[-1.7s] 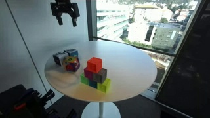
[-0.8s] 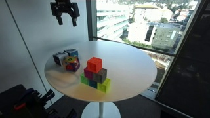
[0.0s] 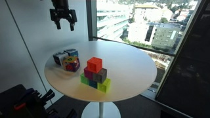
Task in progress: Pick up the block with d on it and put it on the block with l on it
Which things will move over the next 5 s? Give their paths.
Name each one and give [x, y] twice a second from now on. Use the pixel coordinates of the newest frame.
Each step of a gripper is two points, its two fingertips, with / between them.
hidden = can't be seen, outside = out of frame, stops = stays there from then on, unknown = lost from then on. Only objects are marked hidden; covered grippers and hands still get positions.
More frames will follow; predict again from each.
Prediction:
gripper: [72, 31]/[60, 30] [70, 35]/[60, 34] [70, 37]/[61, 35] [70, 37]/[61, 36] [71, 40]/[63, 38] [73, 43]/[64, 41] [73, 46]/[65, 44] [73, 49]/[66, 46] [72, 50]/[65, 48] [73, 51]/[66, 48] [73, 51]/[66, 49]

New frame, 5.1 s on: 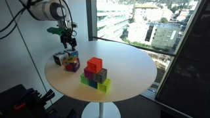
blue soft letter block: [71, 55] [71, 55] [71, 55] [71, 55] [72, 55] [72, 55] [72, 55] [72, 55] [73, 54] [73, 51] [73, 48]
gripper: [74, 51]/[66, 49] [74, 51]/[67, 49] [74, 52]/[67, 50] [74, 52]/[68, 50] [74, 52]/[68, 50] [74, 52]/[68, 50] [74, 52]/[68, 50] [74, 53]/[68, 51] [73, 53]/[70, 52] [73, 51]/[72, 51] [73, 45]/[72, 45]

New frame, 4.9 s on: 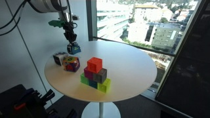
blue soft letter block: [74, 49] [71, 43] [68, 39] [64, 39] [60, 40] [59, 41] [59, 42] [59, 43] [59, 44] [59, 46] [58, 48]
gripper: [73, 46]/[72, 46] [72, 39]/[71, 39] [67, 35]/[66, 35] [62, 35]/[61, 35] [59, 37]/[58, 37] [58, 38]/[57, 37] [58, 39]/[57, 38] [58, 40]/[57, 40] [58, 42]/[57, 41] [58, 43]/[57, 43] [57, 45]/[56, 44]

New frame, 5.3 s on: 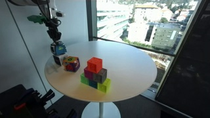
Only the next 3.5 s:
gripper: [57, 45]/[56, 45] [58, 46]/[57, 46] [59, 46]/[55, 44] [60, 45]/[54, 43] [60, 44]/[54, 41] [61, 39]/[54, 37] [60, 34]/[53, 32] [59, 30]/[52, 29]

